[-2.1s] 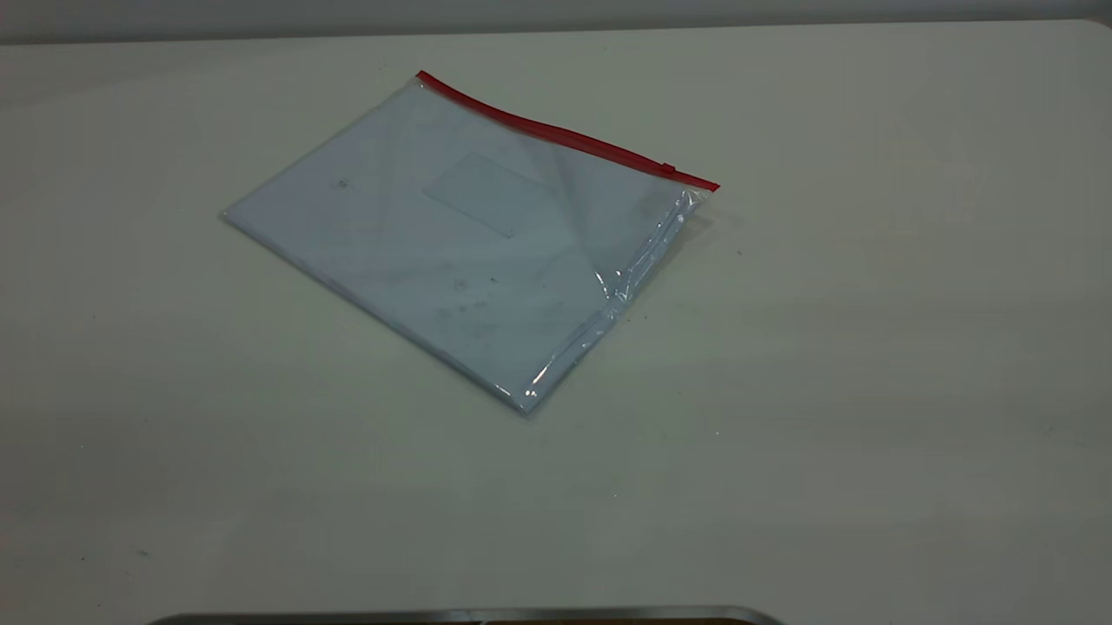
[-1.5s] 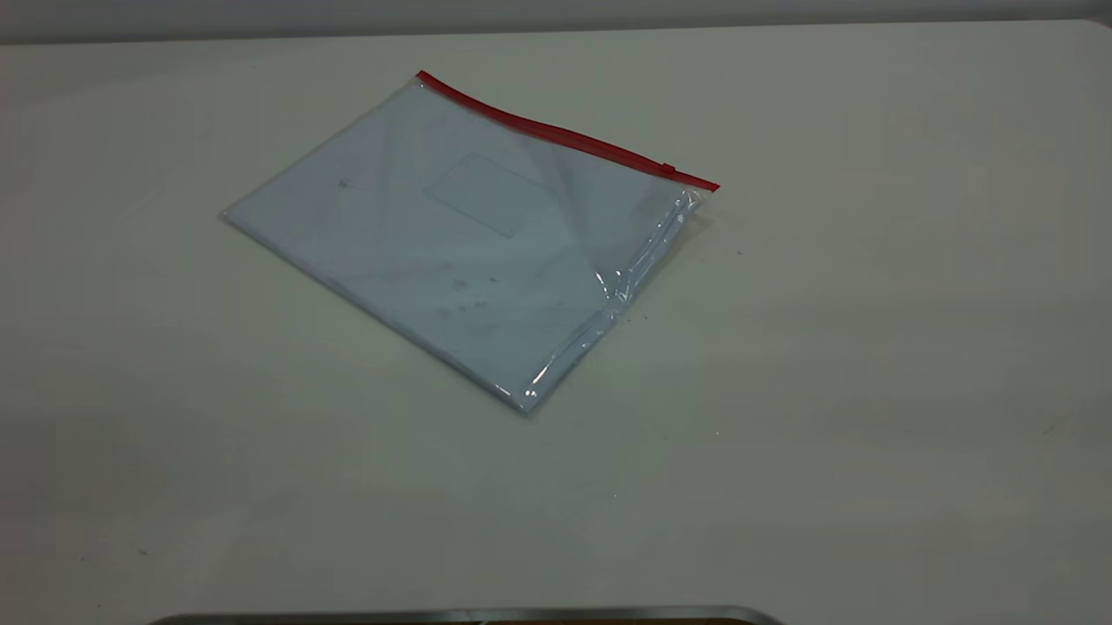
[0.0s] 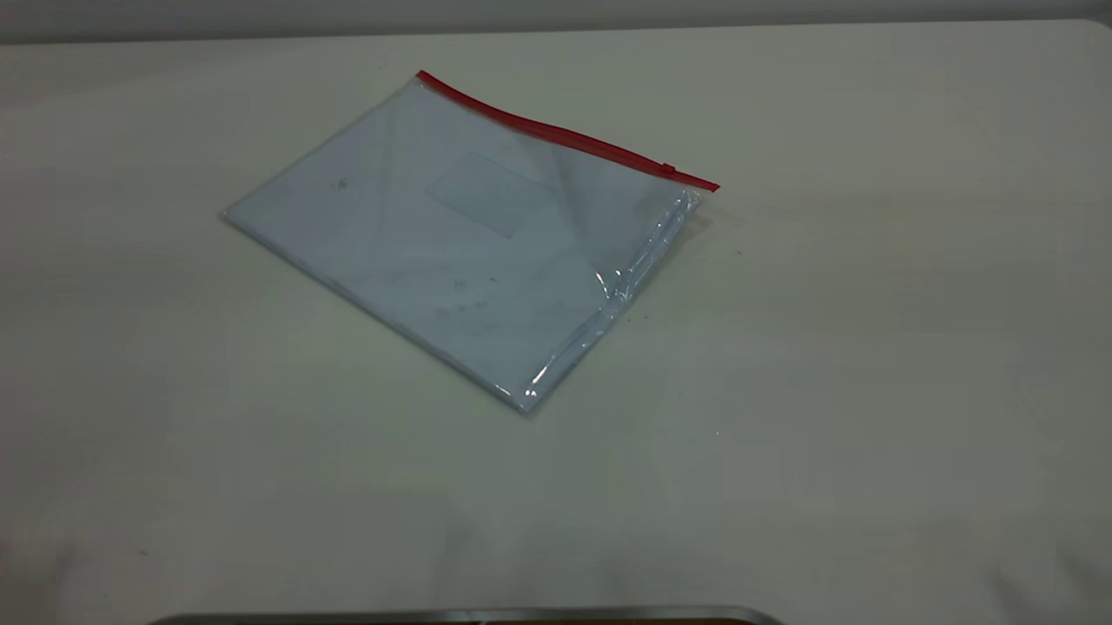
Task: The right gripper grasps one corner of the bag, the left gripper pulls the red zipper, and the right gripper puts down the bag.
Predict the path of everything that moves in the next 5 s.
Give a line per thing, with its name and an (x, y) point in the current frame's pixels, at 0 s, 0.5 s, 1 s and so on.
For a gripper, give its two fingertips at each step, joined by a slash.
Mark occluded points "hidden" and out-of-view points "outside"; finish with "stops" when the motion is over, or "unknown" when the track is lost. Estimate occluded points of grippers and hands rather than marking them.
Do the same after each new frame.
clear plastic bag with red zipper: (474, 231) (474, 231) (474, 231) (474, 230) (474, 229) (561, 284) (641, 338) (447, 269) (340, 301) (332, 304) (358, 299)
robot's left gripper: outside outside outside outside outside outside (94, 16)/(160, 7) outside (425, 73)/(435, 72) (472, 103)/(478, 106) (486, 108)/(489, 111)
robot's right gripper: outside (960, 77)/(1019, 95) (719, 197)/(763, 210) (666, 198)/(704, 214) (623, 191)/(652, 209) (633, 239)/(635, 240) (770, 161)/(772, 159) (584, 150)/(586, 148) (484, 166)/(485, 164) (475, 168)/(476, 166) (475, 168)/(476, 166)

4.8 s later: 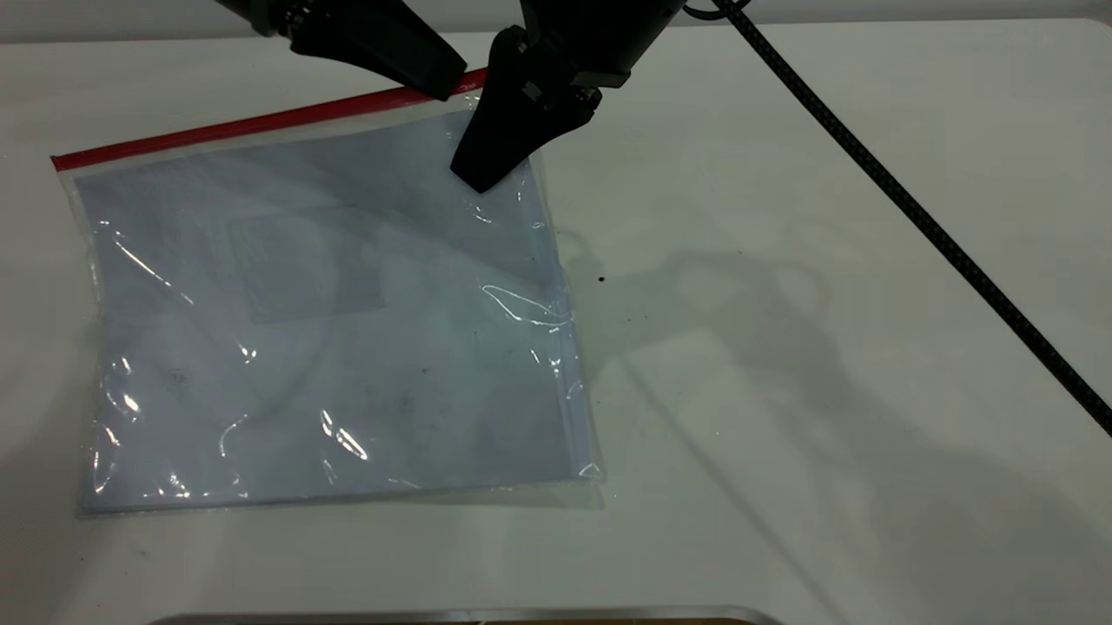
clear plastic bag with red zipper: (328, 306) (390, 291) (452, 277) (505, 242) (548, 180) (566, 156) (586, 167) (593, 261) (599, 271) stops
robot's left gripper: (478, 105)/(482, 107) (485, 113)/(487, 115) (485, 95)/(487, 96) (454, 110)/(456, 113) (342, 127)/(345, 130) (261, 193)/(265, 196) outside/(240, 1) outside outside stops
robot's right gripper: (475, 168)/(476, 166) (474, 169)/(476, 167) (514, 117)/(516, 116) (605, 21)/(606, 21) outside outside outside (704, 145)/(722, 141) (771, 121)/(807, 145) outside outside

